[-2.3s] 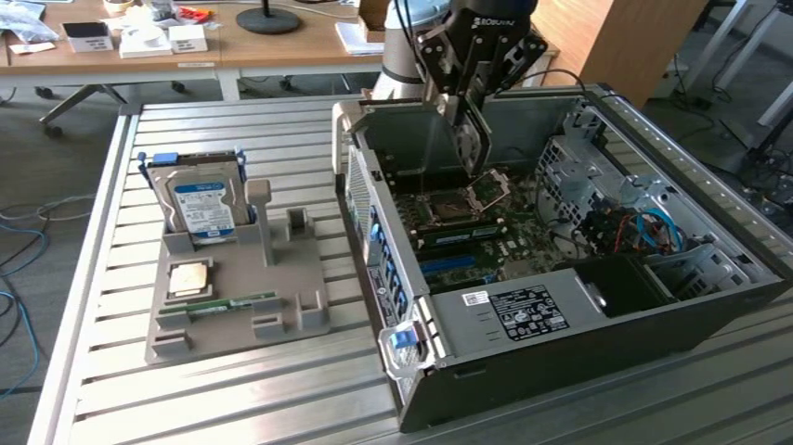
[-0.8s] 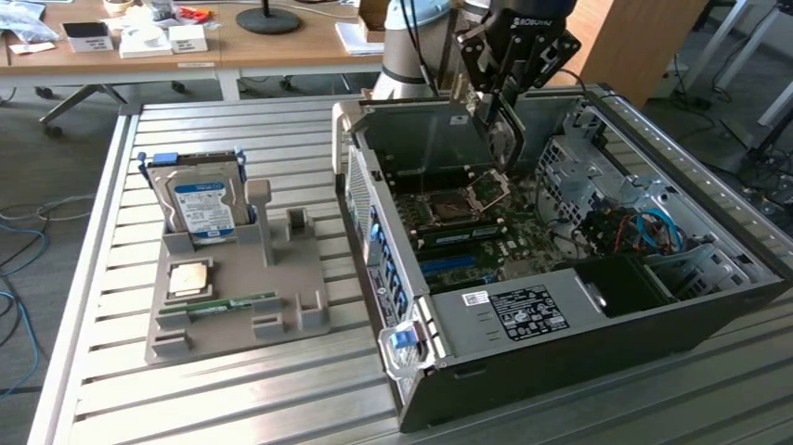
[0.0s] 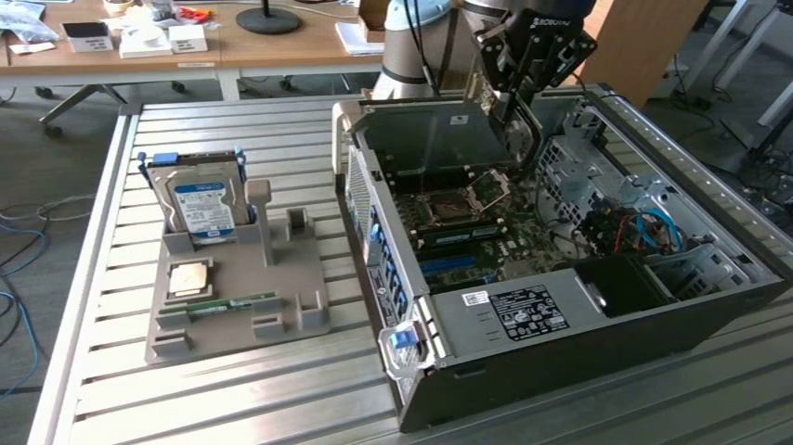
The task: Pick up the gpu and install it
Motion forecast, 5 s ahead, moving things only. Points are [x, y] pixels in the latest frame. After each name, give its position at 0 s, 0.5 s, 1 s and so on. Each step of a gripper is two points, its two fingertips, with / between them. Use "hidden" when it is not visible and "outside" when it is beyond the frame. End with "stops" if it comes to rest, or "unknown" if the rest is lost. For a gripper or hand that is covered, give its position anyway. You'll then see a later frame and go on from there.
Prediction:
graphics card with black fan: [512, 126] [521, 124] [529, 121] [538, 119] [547, 117] [551, 116] [554, 115] [560, 114] [566, 114] [573, 113] [581, 112]
gripper: [513, 114]/[500, 115] [523, 114]/[510, 114] [532, 113]/[520, 114] [542, 112]/[529, 113] [551, 111]/[538, 112] [558, 111]/[546, 111] [558, 110]/[546, 111] [561, 110]/[549, 111] [568, 110]/[556, 111] [576, 109]/[564, 110] [585, 109]/[573, 109]

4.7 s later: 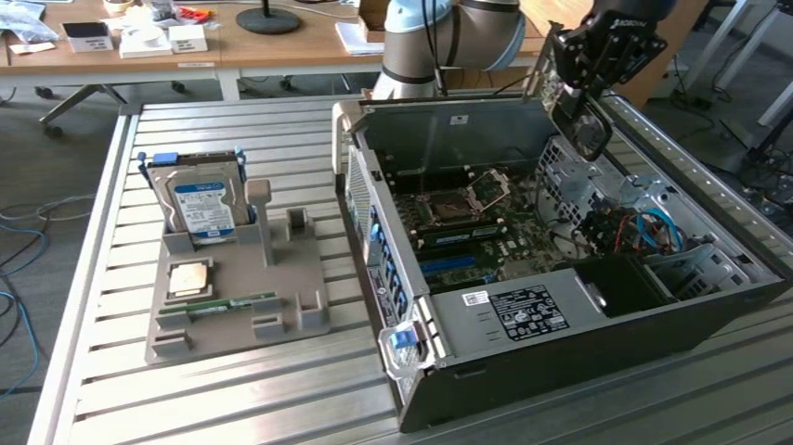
graphics card with black fan: [576, 112] [584, 112] [588, 113] [590, 114] [592, 116] stops
gripper: [580, 109]/[568, 110] [588, 108]/[576, 109] [593, 108]/[582, 109] [594, 109]/[583, 109] [597, 111]/[585, 112] stops

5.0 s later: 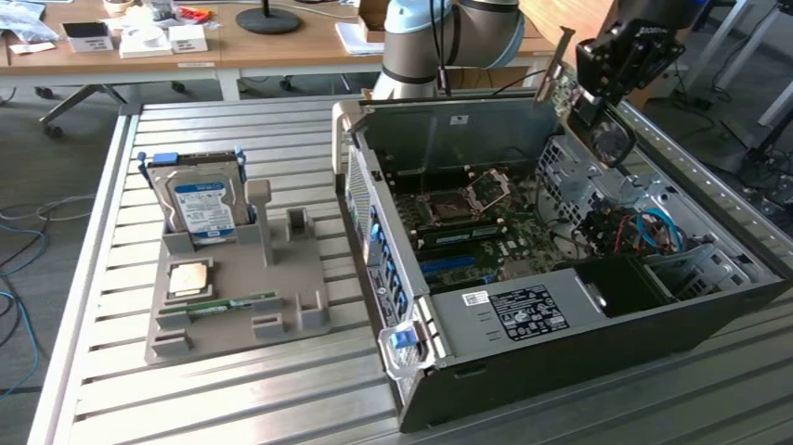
graphics card with black fan: [593, 120] [591, 119] [590, 117] [588, 117] [586, 117] [583, 118] [581, 119] [579, 119] stops

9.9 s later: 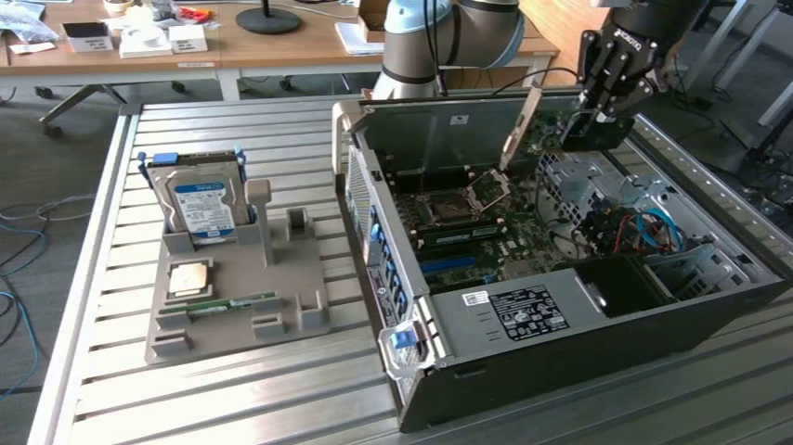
graphics card with black fan: [566, 126] [564, 127] [561, 128] [557, 130] [555, 131] [554, 133] [553, 136] [549, 139] [545, 143] [542, 145] [540, 148]
gripper: [582, 123]/[589, 132] [581, 124]/[588, 132] [576, 124]/[583, 133] [572, 126]/[579, 134] [571, 127]/[578, 135] [570, 128]/[577, 137] [570, 130]/[576, 139] [565, 134]/[572, 143] [561, 137]/[568, 146] [558, 140]/[564, 149] [555, 142]/[561, 151]

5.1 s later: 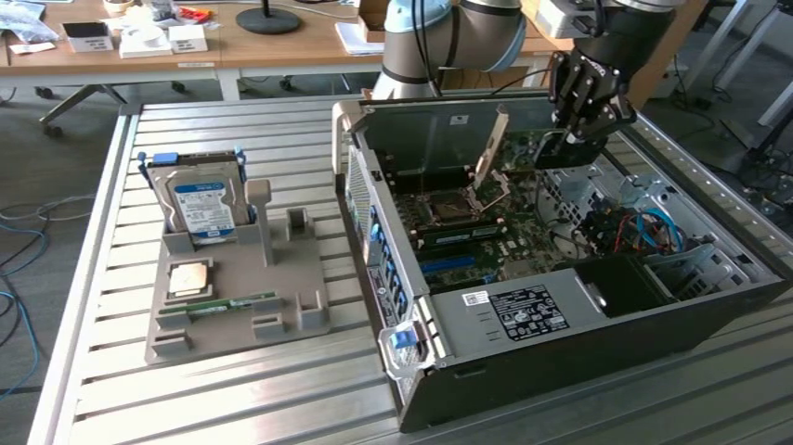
graphics card with black fan: [539, 148] [538, 150] [537, 152] [534, 154] [532, 156] [529, 158] [527, 160] [525, 163] [523, 165] [522, 168] [520, 171]
gripper: [555, 142]/[561, 151] [554, 143]/[561, 152] [553, 145]/[559, 154] [551, 148]/[557, 157] [550, 150]/[556, 159] [547, 151]/[553, 160] [543, 152]/[549, 161] [540, 154]/[546, 163] [539, 156]/[545, 166] [538, 160]/[544, 170] [537, 164]/[543, 174]

